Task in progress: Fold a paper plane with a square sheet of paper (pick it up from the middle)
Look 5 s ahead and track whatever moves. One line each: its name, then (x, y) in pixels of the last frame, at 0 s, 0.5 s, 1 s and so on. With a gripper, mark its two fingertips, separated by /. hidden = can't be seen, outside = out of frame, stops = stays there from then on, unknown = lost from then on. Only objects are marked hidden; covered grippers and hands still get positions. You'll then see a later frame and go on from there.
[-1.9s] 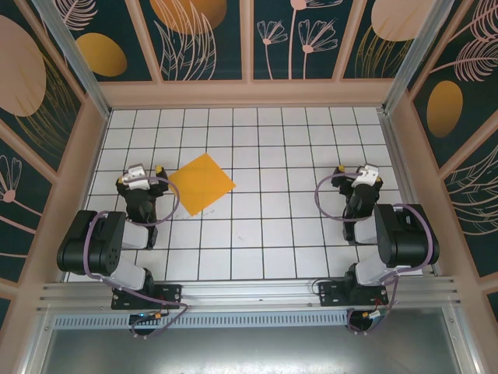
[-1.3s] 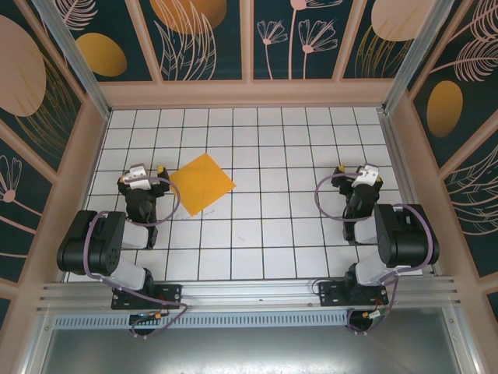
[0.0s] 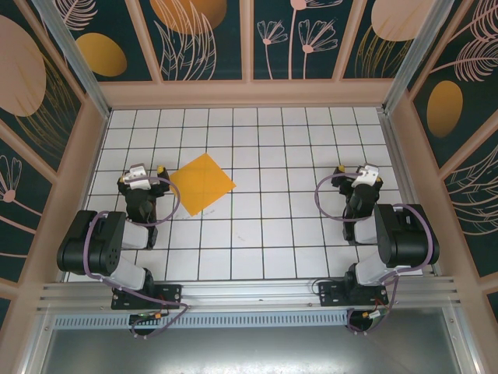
orange square paper sheet: (200, 184) (200, 184) (200, 184) (200, 184) (200, 184) (211, 185) (231, 192) (235, 194) (241, 196) (254, 203) (254, 203)
robot's left gripper: (130, 173)/(158, 167) (130, 174)/(158, 167) (122, 162)/(150, 154) (163, 154)/(182, 143) (188, 166)/(205, 153) (202, 172)/(220, 161) (230, 178)/(248, 169) (203, 169)/(223, 161) (194, 187)/(213, 179) (196, 188)/(214, 179) (187, 187)/(205, 178)
robot's right gripper: (344, 166)/(370, 174) (344, 166)/(370, 174) (343, 149)/(369, 157) (311, 157)/(330, 169) (286, 159)/(304, 170) (280, 168)/(299, 178) (274, 186)/(286, 192) (240, 183)/(252, 186) (246, 188)/(257, 192) (259, 195)/(271, 200) (250, 195)/(262, 199)

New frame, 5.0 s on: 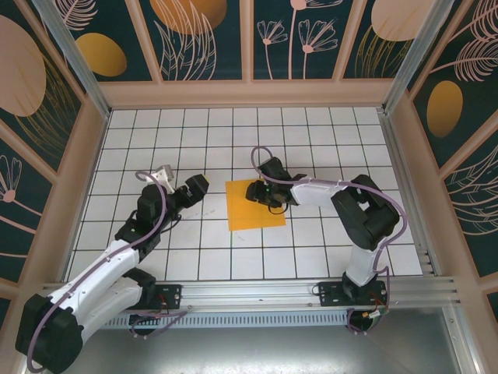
orange square paper sheet: (254, 203) (261, 205) stops
robot's left gripper: (187, 187)/(204, 178) (184, 191)/(202, 182) (183, 191)/(201, 182) (183, 191)/(201, 182) (185, 192)/(203, 183) (185, 192)/(203, 184) (187, 194)/(205, 185) (192, 197)/(211, 190) stops
robot's right gripper: (250, 195)/(262, 199) (260, 196)/(272, 201) (237, 195)/(249, 196) (241, 208)/(254, 207) (244, 196)/(259, 197) (244, 205)/(259, 204) (244, 190)/(266, 192) (254, 195)/(278, 199) (254, 201)/(278, 203) stops

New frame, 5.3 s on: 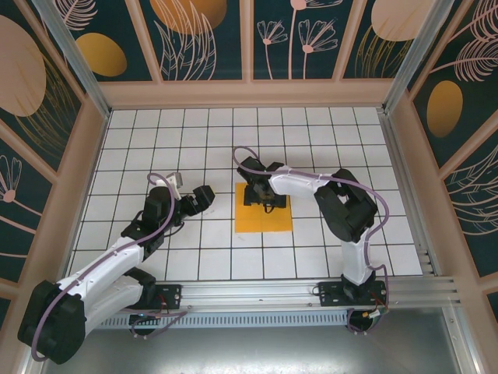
orange square paper sheet: (263, 207) (263, 207) (258, 203) (247, 189) (250, 195) (257, 200) (254, 198) (254, 199) (257, 201) (259, 202) (253, 198)
robot's left gripper: (193, 198)/(212, 190) (193, 197)/(212, 190) (193, 197)/(211, 190) (192, 195)/(210, 187) (202, 198)/(218, 189) (224, 193)/(237, 186) (228, 197)/(242, 187) (231, 197)/(243, 187) (241, 191)/(247, 186) (245, 193)/(252, 188) (239, 191)/(247, 185)
robot's right gripper: (253, 202)/(277, 203) (255, 201)/(274, 202) (254, 196)/(263, 196) (247, 177)/(253, 180) (250, 191)/(257, 194) (260, 194)/(269, 199) (257, 190)/(263, 195) (256, 190)/(262, 196) (260, 193)/(271, 201) (262, 194)/(273, 201) (261, 196)/(267, 199)

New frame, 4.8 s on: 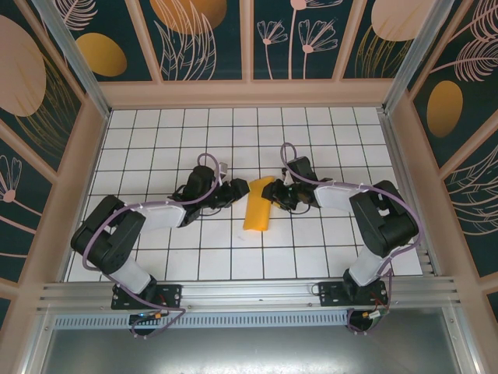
orange square paper sheet: (259, 203) (243, 190) (251, 195) (256, 201) stops
robot's left gripper: (243, 194)/(251, 188) (219, 184)/(229, 178) (198, 182)/(210, 174) (216, 192)/(228, 186) (223, 192)/(234, 186) stops
robot's right gripper: (263, 196)/(270, 201) (246, 182)/(251, 185) (250, 185)/(255, 188) (260, 195)/(269, 200) (261, 195)/(273, 200) (264, 193)/(277, 199) (269, 196)/(283, 201) (267, 196)/(282, 201) stops

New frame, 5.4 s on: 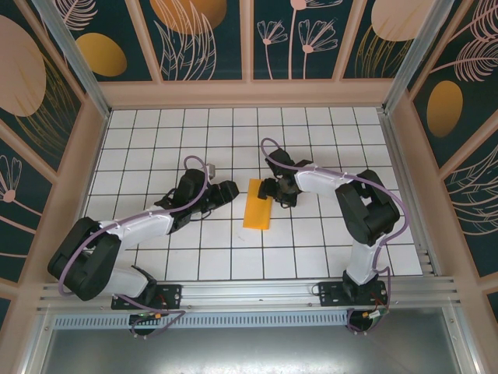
robot's left gripper: (228, 194)/(238, 189) (231, 192)/(238, 188) (248, 185)/(248, 185) (255, 193)/(255, 193) (254, 197)/(254, 197) stops
robot's right gripper: (264, 197)/(283, 202) (264, 198)/(283, 202) (264, 198)/(283, 202) (264, 198)/(283, 202) (264, 198)/(283, 202) (264, 196)/(283, 201) (264, 187)/(265, 188) (262, 200)/(262, 200) (268, 209)/(269, 209) (266, 203)/(266, 203) (269, 216)/(269, 216)

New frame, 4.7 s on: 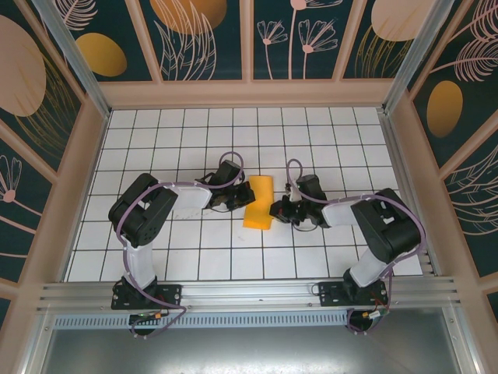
robot's right gripper: (268, 213)/(268, 213) (268, 213)/(268, 213) (266, 219)/(266, 220) (264, 219)/(264, 219) (265, 225)/(265, 226) (264, 226)/(264, 226) (266, 196)/(266, 196) (269, 203)/(270, 203) (267, 195)/(267, 195) (267, 186)/(267, 187) (269, 189)/(269, 189)

